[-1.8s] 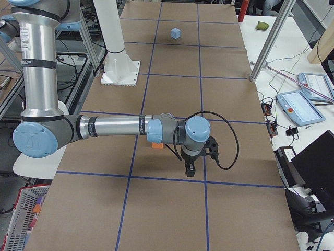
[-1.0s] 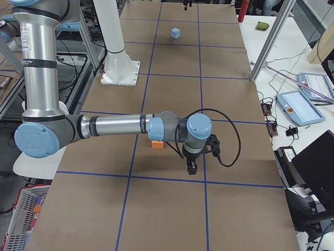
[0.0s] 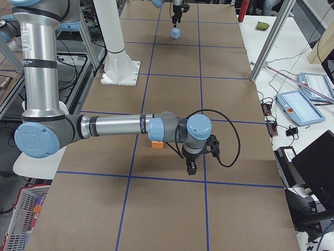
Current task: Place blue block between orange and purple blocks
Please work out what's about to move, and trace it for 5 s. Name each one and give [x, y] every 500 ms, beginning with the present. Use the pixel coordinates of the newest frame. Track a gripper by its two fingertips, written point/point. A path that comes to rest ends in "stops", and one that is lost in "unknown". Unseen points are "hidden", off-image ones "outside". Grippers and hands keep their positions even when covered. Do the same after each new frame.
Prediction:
light blue block: [175, 33] [176, 33] [176, 33] [176, 33] [184, 32] [189, 47] [190, 58] [188, 65] [187, 72] stops
robot's left gripper: [180, 22]/[176, 26] [178, 27]/[174, 31] [177, 29]/[173, 34] [176, 30]/[174, 33] [183, 29]/[181, 32] [187, 43]/[187, 47] [188, 61]/[189, 65] [185, 69]/[185, 73] [186, 66]/[186, 73] [193, 47]/[194, 52] [196, 25]/[195, 30]
robot's right gripper: [186, 153]/[189, 171] [186, 153]/[189, 171] [186, 153]/[189, 171] [186, 152]/[190, 170] [190, 148]/[194, 166] [190, 145]/[194, 163] [190, 143]/[195, 160] [192, 134]/[197, 151] [198, 116]/[201, 133] [197, 78]/[199, 92] [187, 54]/[188, 64]

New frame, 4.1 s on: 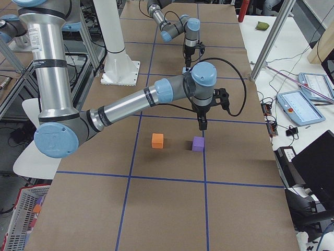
light blue block: [186, 73] [186, 73] [186, 73] [186, 73] [186, 73] [186, 73] [186, 73] [186, 78] [185, 85] [185, 93] [179, 124]
robot's left gripper: [187, 64]/[187, 71] [193, 43]/[194, 48] [196, 23]/[195, 27] [196, 11]/[194, 16] stops
robot's right gripper: [198, 112]/[202, 129] [196, 71]/[198, 85] [186, 53]/[186, 63] [183, 62]/[182, 70] [183, 66]/[183, 74] [184, 68]/[184, 76] [186, 70]/[185, 77] [187, 68]/[186, 73] [188, 67]/[187, 72] [183, 90]/[183, 96] [177, 121]/[177, 129]

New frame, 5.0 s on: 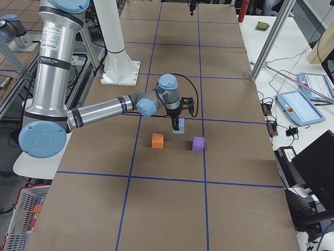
light blue block: [178, 125] [179, 132] [180, 139] [179, 141] [178, 140] [177, 140] hidden [176, 140] hidden hidden hidden
robot's left gripper: [195, 9]/[193, 14] [195, 9]/[193, 14] [195, 9]/[193, 14] [195, 9]/[193, 14] [195, 9]/[193, 14] [196, 8]/[193, 13] outside/[193, 4] outside stops
robot's right gripper: [177, 122]/[177, 130] [178, 135]/[178, 142] [180, 139]/[180, 147] [177, 136]/[177, 144] [177, 134]/[177, 146] [181, 132]/[181, 145] [185, 140]/[188, 156] [175, 155]/[177, 174] [172, 162]/[174, 180] [173, 153]/[174, 171] [172, 151]/[172, 170]

